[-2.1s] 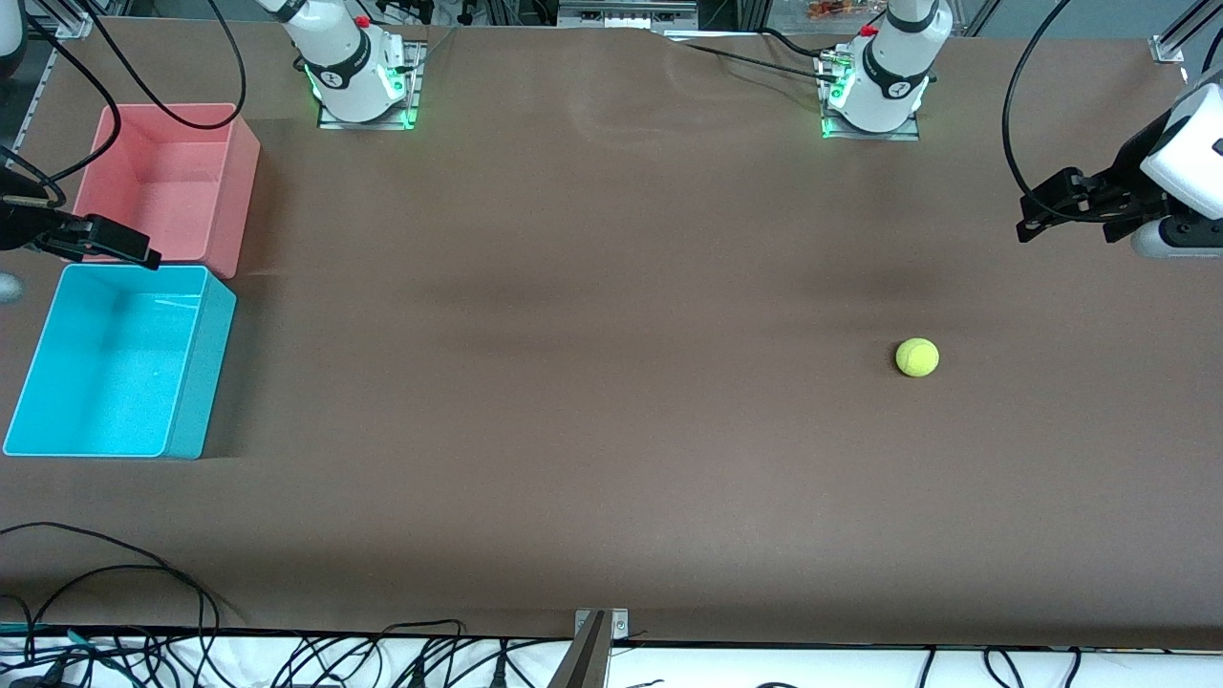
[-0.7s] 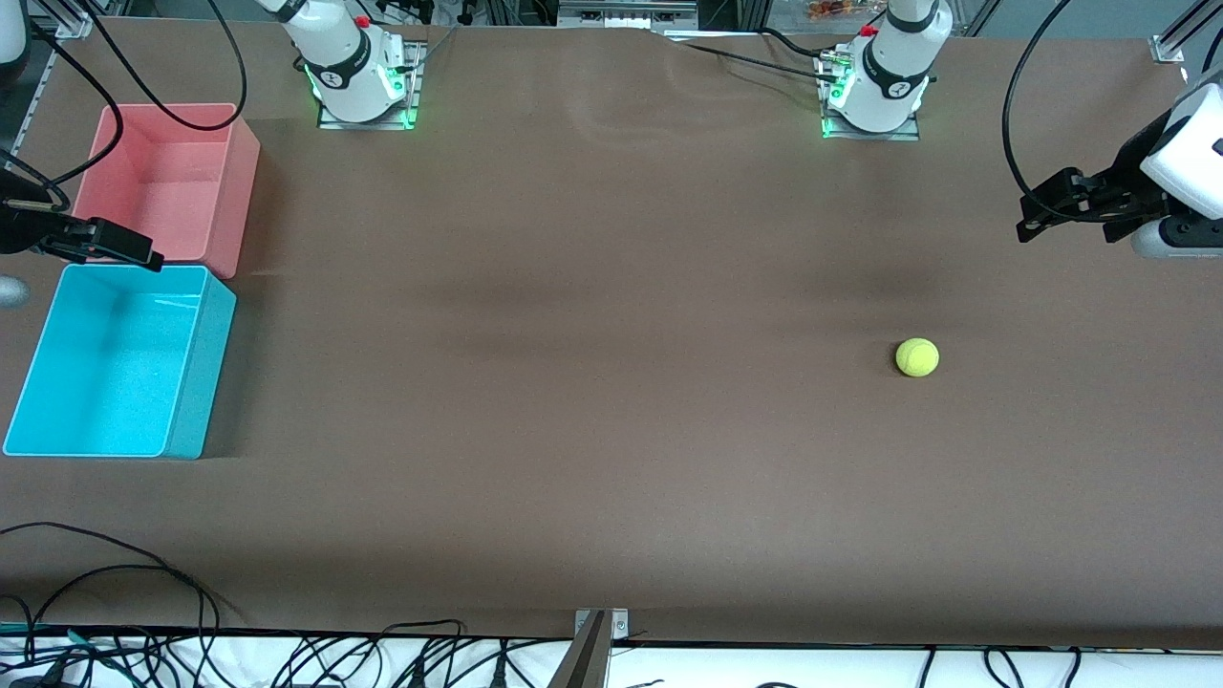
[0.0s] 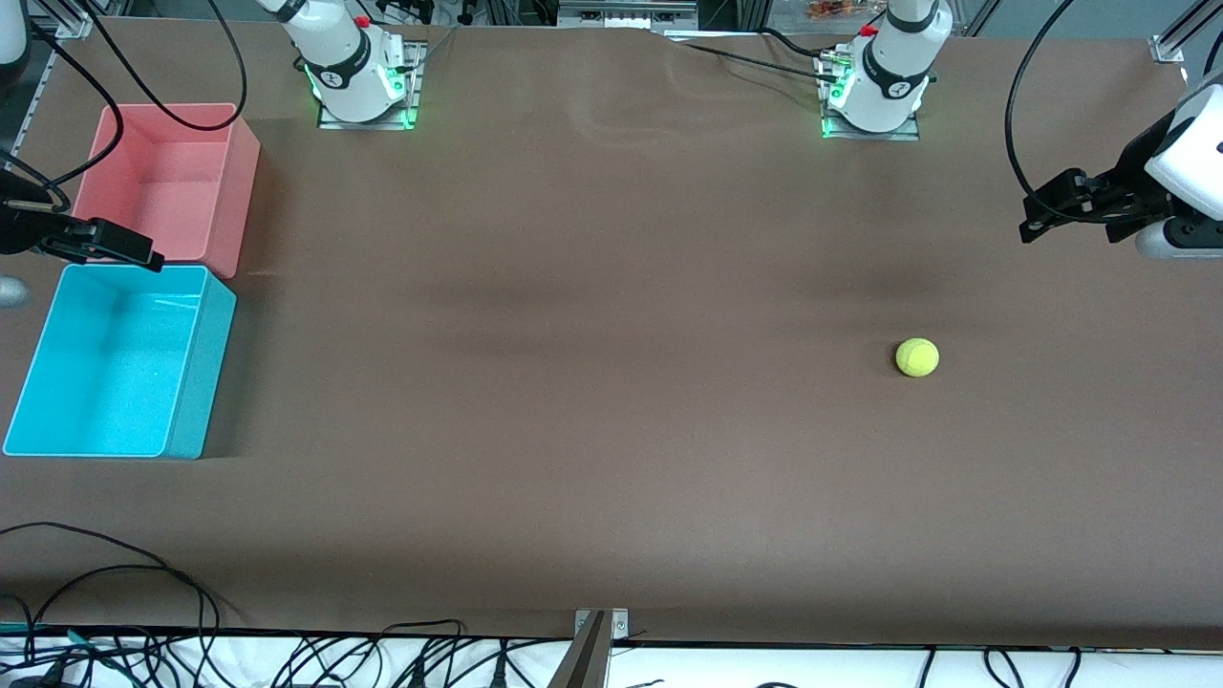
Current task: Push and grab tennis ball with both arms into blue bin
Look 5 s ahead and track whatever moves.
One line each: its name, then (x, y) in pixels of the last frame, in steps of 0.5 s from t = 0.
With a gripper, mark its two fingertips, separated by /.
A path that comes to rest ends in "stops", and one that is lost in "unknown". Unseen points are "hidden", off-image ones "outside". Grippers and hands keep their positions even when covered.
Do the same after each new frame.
robot's left gripper: (1027, 233)/(1105, 233) (1026, 249)/(1102, 247) (1016, 280)/(1086, 275) (1000, 293)/(1063, 287) (977, 307)/(1032, 300) (958, 320)/(1009, 314) (960, 314)/(980, 313) (974, 319)/(975, 320) (975, 334)/(975, 334) (966, 343)/(967, 344) (968, 357)/(968, 357)

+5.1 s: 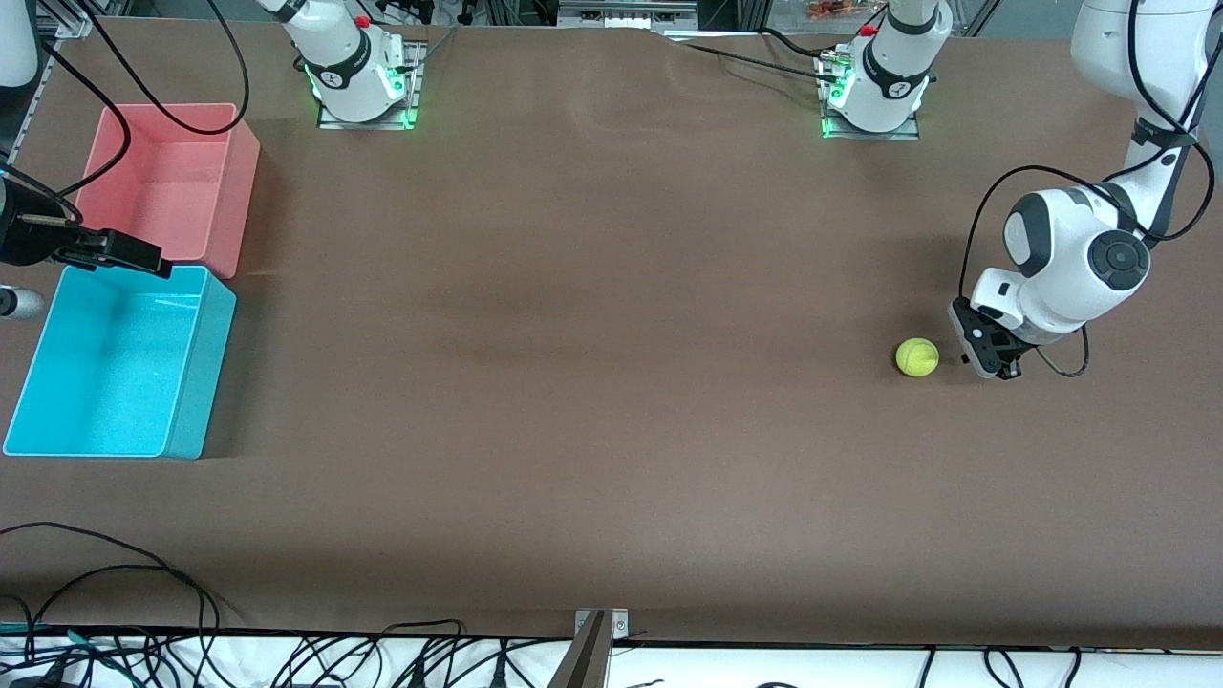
yellow tennis ball: (917, 357) (917, 357) (916, 357) (914, 357) (775, 343) (636, 328) (511, 311) (422, 298) (332, 284) hidden hidden
robot's left gripper: (968, 358)/(968, 358) (961, 368)/(961, 368) (951, 368)/(951, 368) (933, 366)/(934, 366) (824, 359)/(824, 360) (854, 372)/(855, 374) (896, 361)/(916, 392) (903, 343)/(938, 387) (923, 335)/(963, 379) (940, 332)/(985, 376) (953, 328)/(1005, 368)
robot's right gripper: (98, 264)/(165, 270) (98, 264)/(165, 270) (96, 264)/(164, 270) (98, 265)/(165, 271) (101, 267)/(168, 274) (121, 277)/(185, 284) (152, 292)/(214, 296) (203, 308)/(262, 305) (246, 314)/(295, 277) (284, 309)/(312, 259) (310, 301)/(322, 251)

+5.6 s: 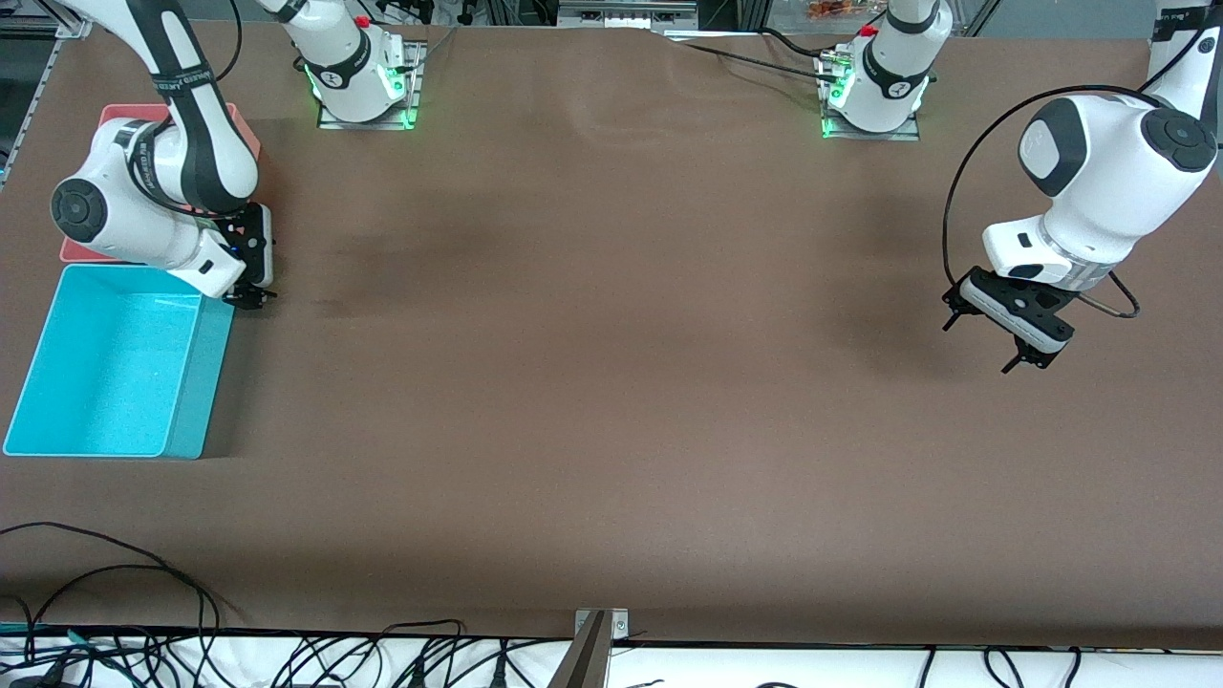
yellow tennis ball: hidden hidden (248, 268) (248, 268) (248, 269) (248, 270) (248, 275) (235, 286) (182, 300) (111, 300) (130, 314)
robot's left gripper: (951, 328)/(1005, 366) (955, 317)/(1013, 350) (962, 300)/(1025, 327) (977, 283)/(1044, 309) (998, 258)/(1070, 281) (1013, 233)/(1090, 251) (1035, 213)/(1116, 222) (1038, 214)/(1118, 218) (1029, 213)/(1110, 216) stops
robot's right gripper: (271, 295)/(270, 246) (276, 286)/(276, 238) (258, 289)/(263, 242) (246, 293)/(253, 247) (254, 291)/(260, 251) (257, 287)/(261, 257) (255, 290)/(258, 259) (261, 299)/(265, 267) (184, 320)/(197, 286) (109, 321)/(132, 291) (132, 333)/(154, 305)

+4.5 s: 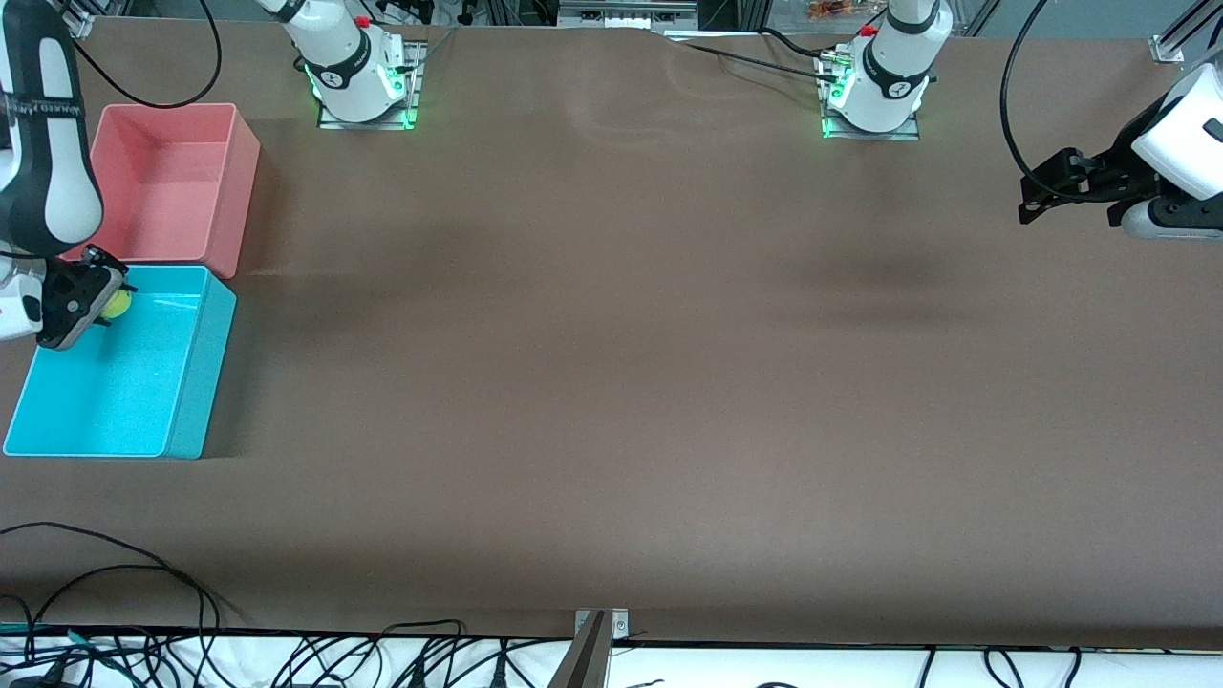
yellow tennis ball: (111, 300) (130, 314) (159, 324) stops
robot's right gripper: (109, 321)/(132, 291) (131, 333)/(153, 305) (119, 351)/(156, 310) (96, 372)/(135, 325) (87, 350)/(130, 303) (121, 289)/(172, 254) (122, 250)/(193, 241) (57, 232)/(135, 236) (55, 233)/(131, 232) (59, 234)/(135, 232) (75, 236)/(147, 233)

